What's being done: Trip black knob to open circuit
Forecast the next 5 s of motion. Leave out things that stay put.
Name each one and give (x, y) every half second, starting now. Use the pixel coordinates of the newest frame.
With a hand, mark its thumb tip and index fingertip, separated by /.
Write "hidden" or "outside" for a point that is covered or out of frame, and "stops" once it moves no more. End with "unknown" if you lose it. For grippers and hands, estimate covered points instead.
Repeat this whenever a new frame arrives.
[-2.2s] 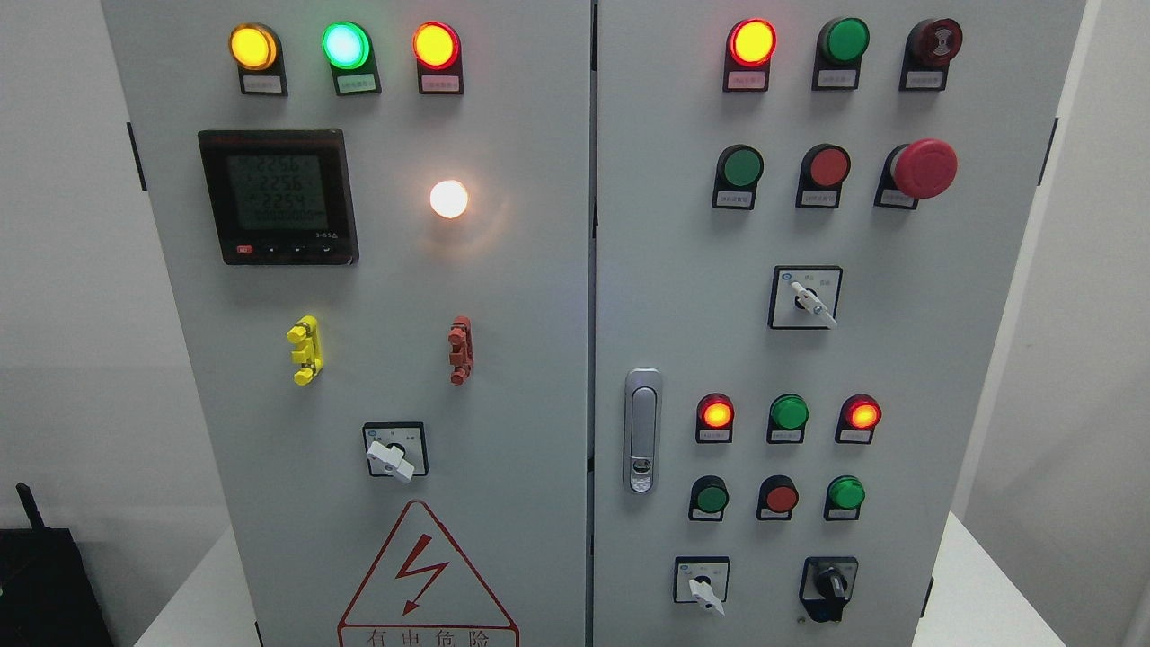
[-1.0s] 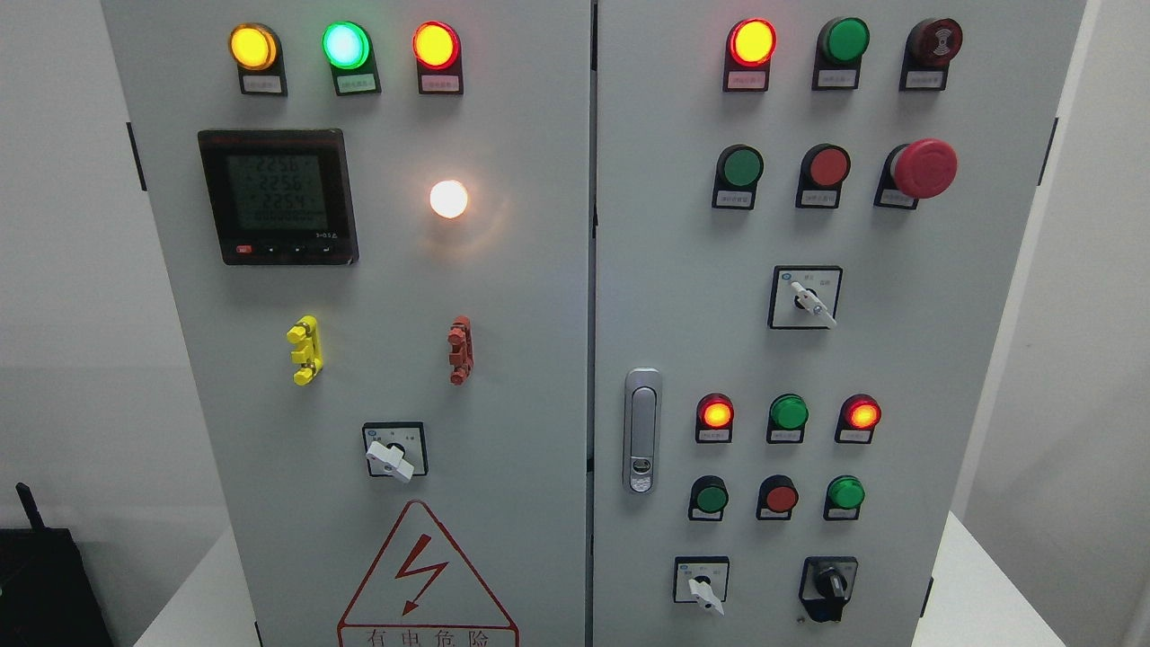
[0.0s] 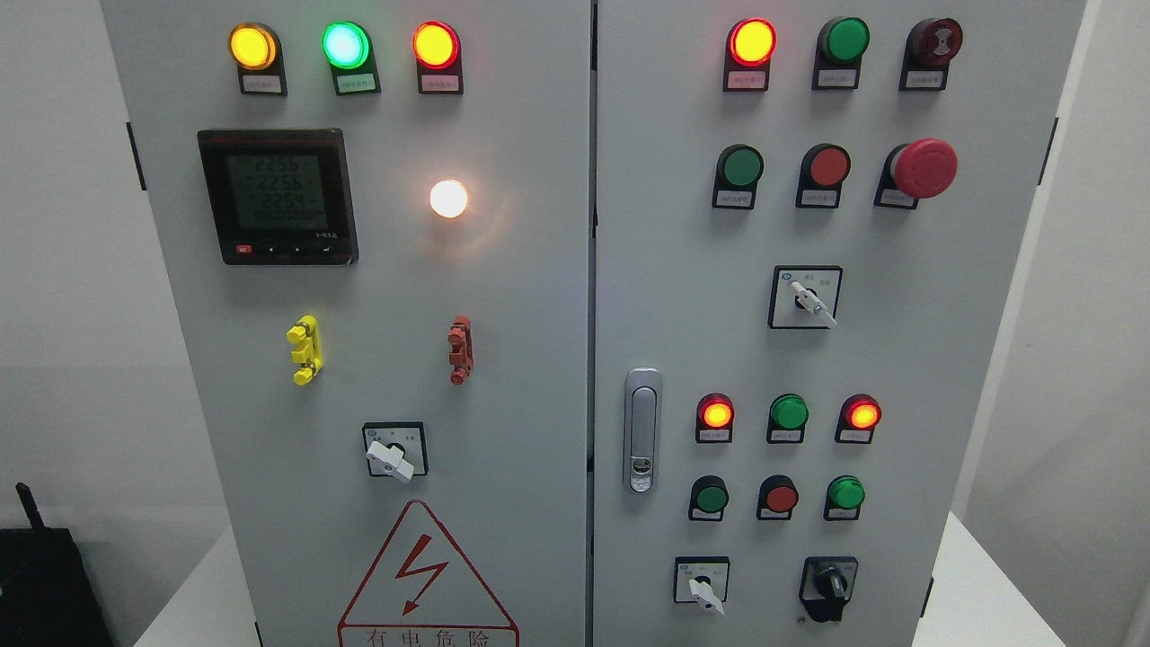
robot hand: outside outside outside outside (880, 645)/(884, 641) (873, 645)/(876, 632) (861, 645)/(864, 621) (850, 645)/(854, 617) (842, 645)/(845, 613) stops

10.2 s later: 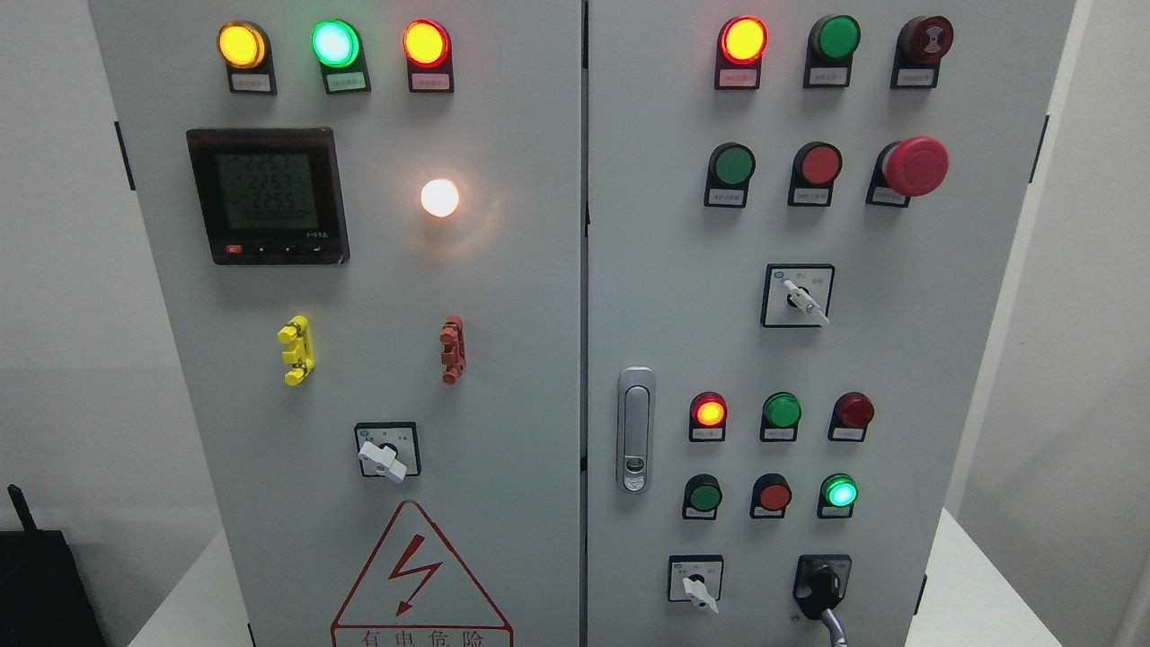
robot hand: (821, 645)/(825, 613) (821, 645)/(825, 613) (821, 645)/(825, 613) (822, 645)/(826, 613) (824, 645)/(827, 613) (827, 645)/(831, 612) (830, 645)/(834, 611) (835, 645)/(839, 610) (840, 645)/(843, 608) (847, 645)/(849, 608) (853, 645)/(856, 609)

